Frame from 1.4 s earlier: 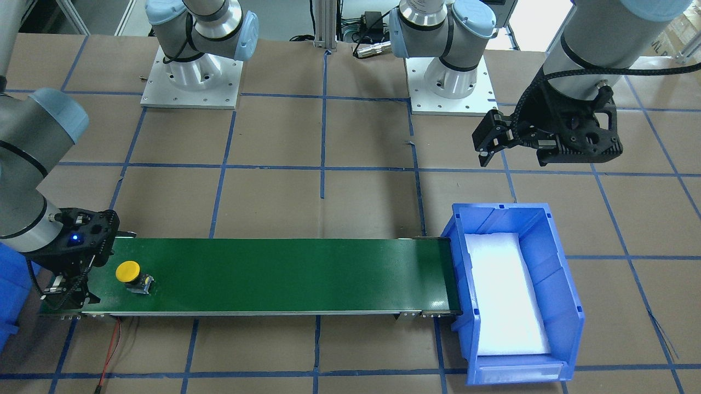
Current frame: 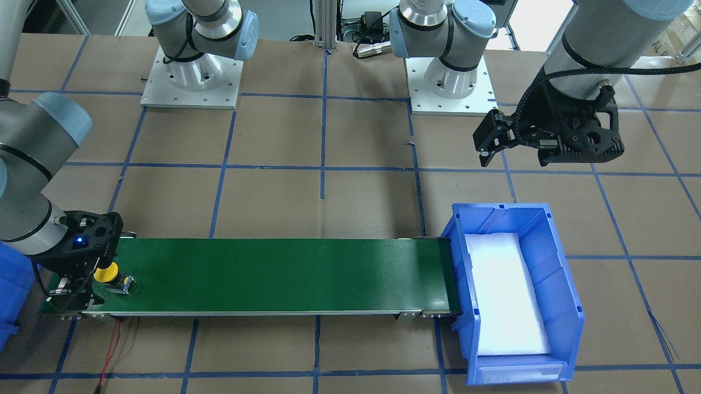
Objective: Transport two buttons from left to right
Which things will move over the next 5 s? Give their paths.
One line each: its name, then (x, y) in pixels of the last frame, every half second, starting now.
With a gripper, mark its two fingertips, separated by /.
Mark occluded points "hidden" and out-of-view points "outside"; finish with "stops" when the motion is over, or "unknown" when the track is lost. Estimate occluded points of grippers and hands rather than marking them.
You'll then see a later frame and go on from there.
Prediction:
yellow push button: (113, 277) (84, 276) (56, 276) hidden hidden hidden hidden hidden hidden hidden hidden
robot's right gripper: (116, 258)/(102, 302) (114, 264)/(102, 302) (92, 276)/(85, 294) outside outside outside outside outside (2, 167)/outside (72, 161)/(12, 186) (163, 170)/(104, 175)

